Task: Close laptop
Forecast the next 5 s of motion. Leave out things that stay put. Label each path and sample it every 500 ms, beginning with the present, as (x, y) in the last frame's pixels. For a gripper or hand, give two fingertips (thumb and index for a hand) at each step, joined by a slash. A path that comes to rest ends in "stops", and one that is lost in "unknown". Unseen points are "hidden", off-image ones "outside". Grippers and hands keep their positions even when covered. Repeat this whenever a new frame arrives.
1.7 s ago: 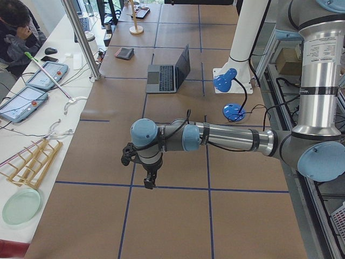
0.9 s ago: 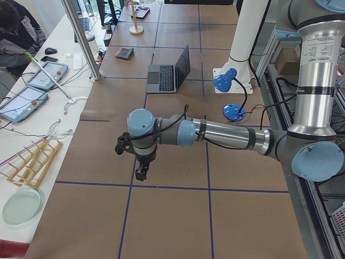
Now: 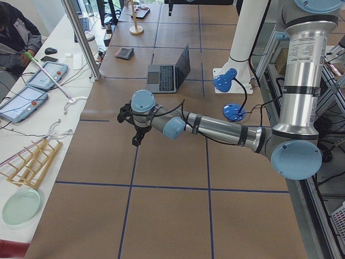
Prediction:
robot's left gripper: (139, 144)/(148, 129) (158, 122)/(165, 108) (174, 102)/(177, 88) (186, 92)/(188, 81) (193, 83)/(193, 83) (194, 75)/(194, 75) (193, 73)/(193, 73) (194, 72)/(194, 72) (194, 70)/(194, 70) (191, 70)/(191, 70) (184, 70)/(184, 70)
robot's right gripper: (171, 16)/(171, 13) (178, 24)/(177, 24) (185, 31)/(184, 32) (194, 36)/(192, 37) (199, 44)/(199, 44) (201, 45)/(201, 45) (198, 44)/(198, 44) (196, 45)/(196, 45) (192, 46)/(192, 46) (187, 45)/(187, 45) (183, 44)/(183, 44)

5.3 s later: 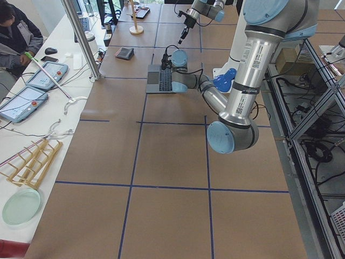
grey laptop: (167, 72) (165, 72) (163, 72) (162, 74) (161, 76) stops
robot's left gripper: (180, 70)/(180, 70) (174, 70)/(174, 69) (166, 72)/(167, 72) (158, 76)/(158, 76) (152, 82)/(152, 82) (150, 87)/(150, 87) (149, 90)/(150, 87) (141, 102)/(142, 91) (135, 121)/(140, 109) (136, 160)/(143, 144) (158, 181)/(160, 162)
robot's right gripper: (179, 44)/(179, 44) (173, 46)/(173, 46) (167, 48)/(167, 48) (161, 51)/(161, 51) (156, 57)/(156, 57) (154, 62)/(154, 62) (152, 57)/(152, 56) (150, 43)/(152, 38) (153, 24)/(153, 19) (162, 8)/(160, 3) (170, 5)/(168, 2)

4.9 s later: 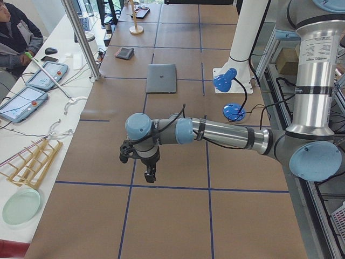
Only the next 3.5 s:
seated person's hand: (23, 54)/(22, 61) (23, 54)/(22, 61) (23, 54)/(22, 61) (23, 54)/(22, 61) (23, 54)/(22, 61) (25, 54)/(24, 60) (27, 53)/(27, 58) (30, 51)/(30, 56)
robot's left gripper: (153, 178)/(156, 160) (161, 183)/(164, 163) (161, 181)/(163, 162) (162, 185)/(165, 166) stops

